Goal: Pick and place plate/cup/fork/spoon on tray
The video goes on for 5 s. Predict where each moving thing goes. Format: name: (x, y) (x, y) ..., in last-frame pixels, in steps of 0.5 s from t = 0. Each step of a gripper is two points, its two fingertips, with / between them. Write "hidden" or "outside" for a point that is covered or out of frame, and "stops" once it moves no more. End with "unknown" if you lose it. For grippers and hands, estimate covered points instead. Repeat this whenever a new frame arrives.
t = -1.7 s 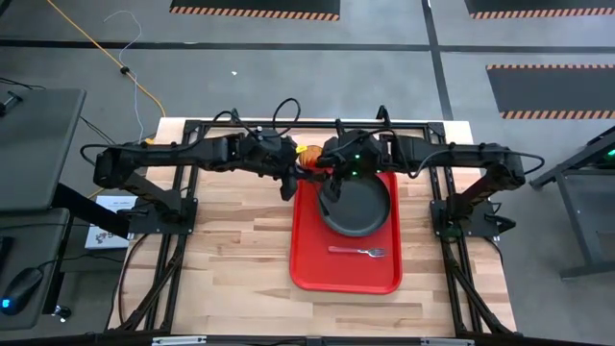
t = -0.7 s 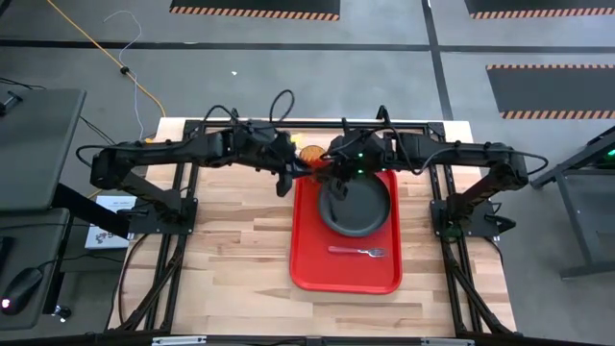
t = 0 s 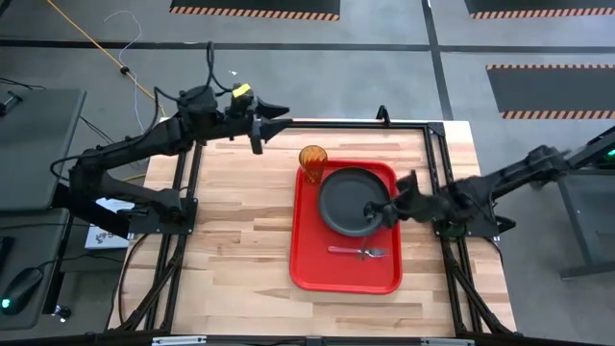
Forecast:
dark metal spoon: (366, 233) (354, 196) (342, 170) (330, 157) (330, 157) (330, 154) (330, 153) (320, 150) (318, 181) (318, 190) (318, 191)
robot's left gripper: (289, 110)/(292, 121) (316, 147)/(316, 148) (315, 163)/(315, 159) (318, 171)/(318, 170) (317, 166)/(317, 166) (316, 164)/(316, 164) (316, 164)/(316, 164) (310, 158)/(310, 159) (301, 186)/(301, 186) (302, 193)/(302, 193) (302, 193)/(302, 193)
robot's right gripper: (374, 206)/(374, 206) (369, 183)/(369, 183) (372, 145)/(372, 145) (352, 145)/(352, 145) (352, 144)/(352, 144) (352, 140)/(352, 140) (353, 139)/(353, 139) (365, 143)/(371, 143) (350, 180)/(358, 175) (335, 193)/(342, 188) (339, 191)/(340, 191)

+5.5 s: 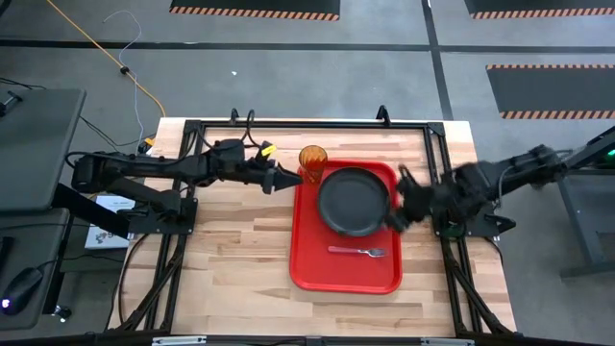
dark metal spoon: (368, 227) (361, 271) (350, 272) stops
robot's left gripper: (302, 180)/(303, 183) (302, 176)/(303, 179) (302, 176)/(303, 178) (302, 176)/(303, 178) (302, 176)/(303, 178) (303, 176)/(303, 179) (270, 177)/(269, 178) (241, 181)/(241, 181) (229, 182)/(229, 182) (236, 200)/(236, 200) (236, 202)/(236, 202)
robot's right gripper: (389, 220)/(389, 220) (386, 271)/(386, 271) (368, 277)/(368, 277) (370, 271)/(370, 271) (371, 271)/(377, 271) (375, 259)/(382, 259) (359, 213)/(361, 211) (362, 190)/(364, 187) stops

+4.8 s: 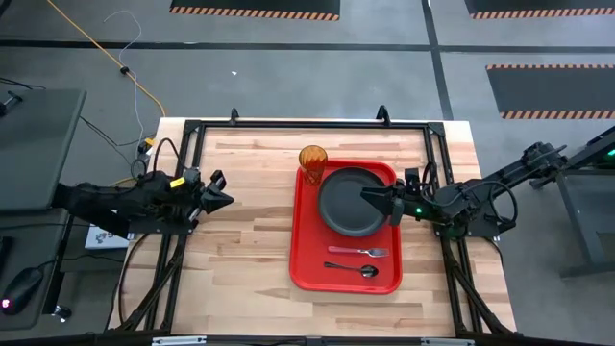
robot's right gripper: (362, 193)/(363, 190) (361, 198)/(362, 195) (373, 196)/(373, 195) (403, 189)/(403, 189) (394, 208)/(394, 208) (390, 209)/(390, 209) (384, 203)/(384, 203) stops

